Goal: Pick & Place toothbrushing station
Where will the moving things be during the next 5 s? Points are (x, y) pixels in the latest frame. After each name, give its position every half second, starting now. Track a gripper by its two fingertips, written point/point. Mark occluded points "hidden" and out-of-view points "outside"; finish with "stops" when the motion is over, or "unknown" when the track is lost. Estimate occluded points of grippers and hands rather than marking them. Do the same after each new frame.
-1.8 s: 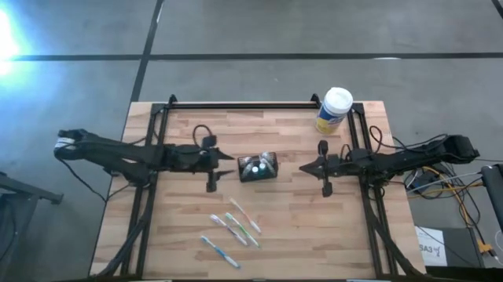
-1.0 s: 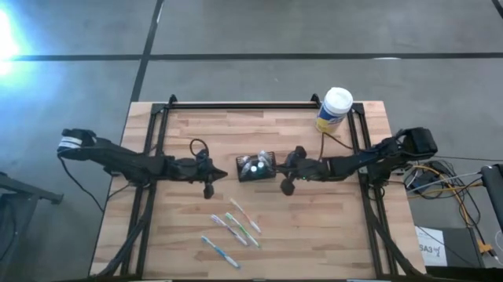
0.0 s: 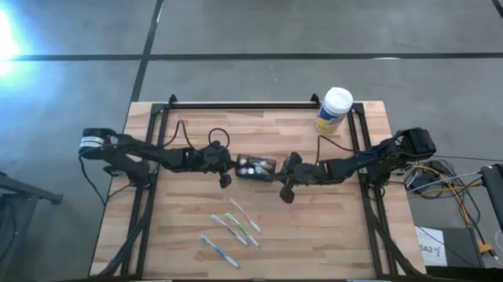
robot's left gripper: (240, 165)/(240, 165) (240, 170)/(240, 170) (239, 177)/(239, 177) (239, 173)/(239, 173) (238, 171)/(239, 175) (235, 170)/(236, 177) (228, 166)/(229, 173) (228, 166)/(229, 173) (229, 167)/(230, 174) (214, 178)/(214, 178) (201, 168)/(201, 169)
robot's right gripper: (272, 177)/(272, 177) (271, 176)/(271, 176) (273, 176)/(273, 176) (273, 179)/(273, 179) (273, 179)/(273, 179) (273, 181)/(273, 181) (275, 181)/(275, 181) (280, 181)/(280, 180) (286, 175)/(286, 175) (303, 180)/(303, 180) (321, 170)/(321, 170)

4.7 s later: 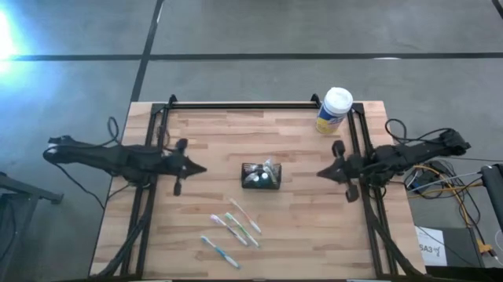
orange and white toothbrush: (246, 215) (246, 215) (246, 215) (246, 215) (246, 215) (246, 215) (246, 216) (245, 217) (249, 214) (261, 208) (270, 213)
robot's left gripper: (206, 170)/(206, 170) (201, 171)/(201, 171) (199, 174)/(199, 174) (199, 173)/(199, 174) (198, 171)/(198, 172) (198, 172)/(198, 172) (199, 173)/(199, 174) (199, 174)/(199, 174) (199, 174)/(199, 174) (198, 178)/(198, 179) (202, 182)/(202, 183)
robot's right gripper: (317, 175)/(317, 175) (321, 172)/(321, 172) (320, 169)/(320, 169) (292, 188)/(292, 188) (258, 216)/(258, 216) (247, 221)/(247, 219) (243, 219)/(249, 210) (246, 218)/(248, 215) (246, 214)/(247, 213) (265, 212)/(265, 212) (269, 214)/(269, 213)

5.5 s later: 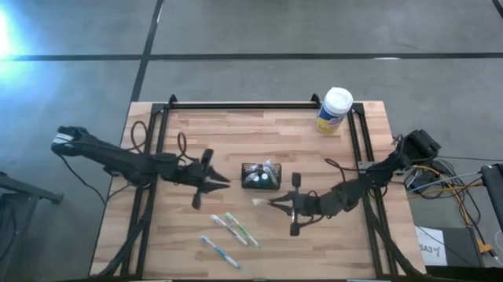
orange and white toothbrush: (266, 202) (266, 201) (268, 200) (271, 199) (271, 197) (272, 190) (276, 181) (276, 174) (275, 171) stops
robot's left gripper: (230, 181)/(229, 185) (256, 190)/(251, 206) (268, 194)/(264, 207) (271, 196)/(270, 198) (271, 195)/(270, 196) (270, 187)/(270, 188) (275, 176)/(275, 177) (282, 172)/(282, 173) (283, 172)/(283, 173) (283, 174)/(283, 175) (282, 173)/(282, 182)
robot's right gripper: (267, 203)/(268, 202) (267, 201)/(267, 200) (268, 199)/(268, 198) (270, 197)/(270, 197) (269, 199)/(270, 193) (289, 192)/(294, 182) (311, 196)/(311, 196) (322, 196)/(322, 196) (321, 188)/(321, 188) stops

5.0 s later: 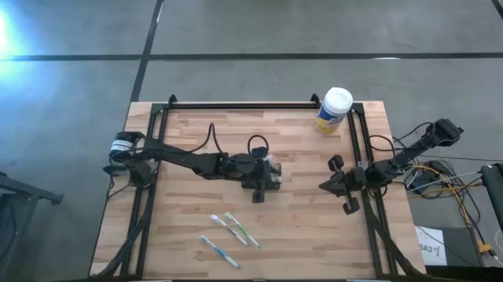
robot's left gripper: (282, 173)/(282, 182) (276, 163)/(274, 181) (210, 169)/(209, 172) (206, 185)/(206, 185) (201, 179)/(201, 179) stops
robot's right gripper: (320, 187)/(320, 187) (319, 187)/(319, 187) (319, 188)/(319, 188) (320, 187)/(320, 187) (304, 190)/(304, 190) (270, 218)/(270, 218) (252, 239)/(253, 238) (247, 245)/(251, 237) (251, 242)/(255, 233) (258, 239)/(261, 230) (262, 233)/(263, 232)

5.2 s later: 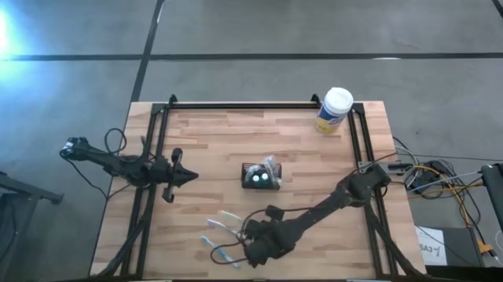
green and white toothbrush: (242, 221) (230, 217) (215, 197) (210, 189) (208, 183) (206, 179) (206, 181) (186, 172) (177, 166) (175, 166) (171, 163)
robot's left gripper: (199, 177)/(199, 178) (198, 180)/(197, 185) (197, 178)/(191, 194) (197, 168)/(192, 184) (204, 170)/(199, 187) (205, 168)/(201, 185) (204, 179)/(204, 180) (190, 170)/(189, 172) (176, 164)/(176, 166) (182, 167)/(182, 168) (177, 164)/(177, 166)
robot's right gripper: (259, 231)/(259, 231) (246, 230)/(246, 229) (226, 201)/(227, 201) (220, 188)/(220, 187) (218, 184)/(218, 183) (218, 184)/(218, 183) (218, 185)/(218, 184) (222, 203)/(223, 197) (261, 195)/(261, 194) (284, 177)/(284, 177) (306, 166)/(306, 166)

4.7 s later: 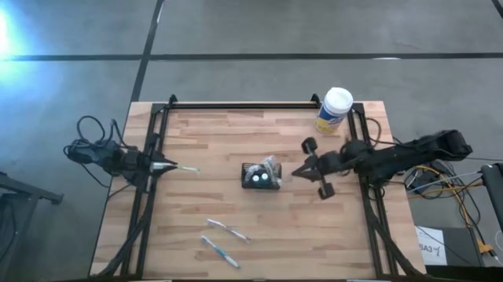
green and white toothbrush: (176, 167) (168, 160) (192, 156) (215, 153) (238, 150) (244, 158) (247, 163) (249, 167) stops
robot's left gripper: (181, 167)/(181, 169) (173, 160)/(173, 161) (183, 155)/(183, 156) (219, 152)/(219, 153) (243, 145)/(243, 146) (248, 151)/(248, 153) (252, 159)/(251, 160) (252, 161)/(251, 164) (251, 152)/(248, 168) (213, 153)/(210, 166) (202, 162)/(202, 162)
robot's right gripper: (291, 174)/(291, 174) (312, 165)/(312, 165) (315, 166)/(315, 166) (314, 162)/(314, 162) (314, 162)/(314, 162) (314, 162)/(314, 162) (313, 163)/(313, 163) stops

